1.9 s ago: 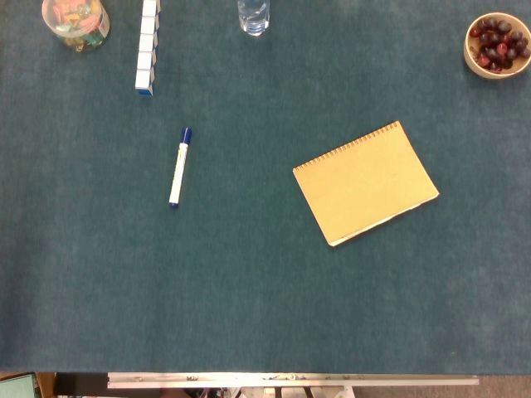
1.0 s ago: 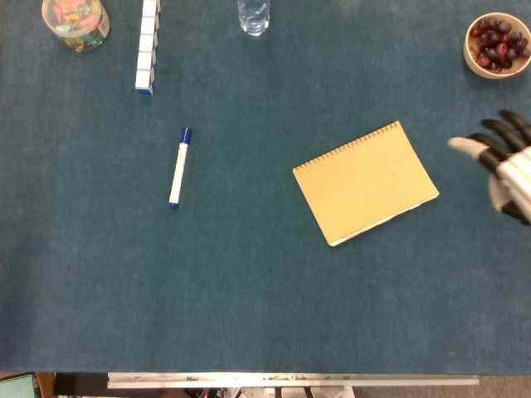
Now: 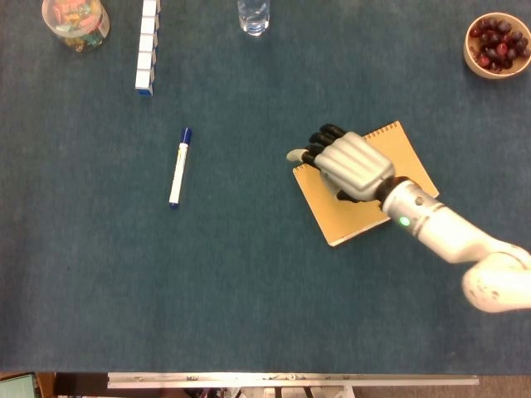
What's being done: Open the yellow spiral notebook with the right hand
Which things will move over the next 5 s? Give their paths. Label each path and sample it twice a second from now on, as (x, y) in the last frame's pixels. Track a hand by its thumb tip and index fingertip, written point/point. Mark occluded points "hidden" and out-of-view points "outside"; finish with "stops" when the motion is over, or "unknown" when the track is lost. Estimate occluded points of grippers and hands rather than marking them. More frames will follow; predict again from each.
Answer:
yellow spiral notebook: (366, 182) (366, 182) (368, 186) (390, 194) (396, 196) (396, 196) (396, 196) (387, 196) (369, 194) (356, 193) (351, 193)
five-fingered robot right hand: (324, 172)/(289, 157) (315, 173)/(281, 156) (315, 185)/(282, 168) (341, 208)/(306, 192) (401, 213)/(354, 167) (456, 201)/(412, 143) (472, 194)/(429, 137) (453, 183)/(409, 133) (425, 167)/(381, 117) (412, 177)/(365, 127) (406, 205)/(364, 168)

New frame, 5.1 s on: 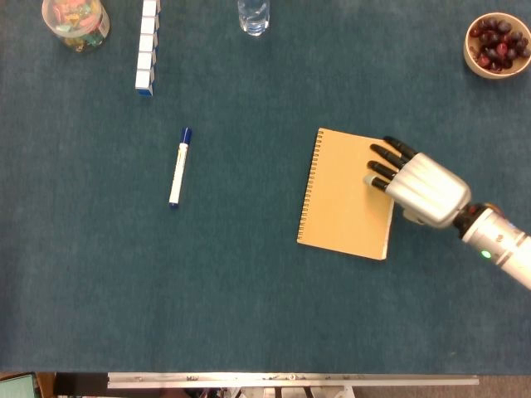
yellow spiral notebook: (351, 193) (351, 193) (341, 188) (334, 185) (333, 184) (376, 181) (423, 177) (438, 177) (439, 181) (415, 183) (396, 185)
five-fingered robot right hand: (405, 212)/(366, 179) (392, 213)/(362, 190) (381, 206)/(354, 187) (373, 201)/(353, 186) (368, 191)/(357, 182) (411, 177)/(400, 165) (454, 171)/(442, 161) (461, 170)/(450, 160) (419, 174)/(406, 167) (354, 182)/(338, 181) (320, 188)/(296, 186)

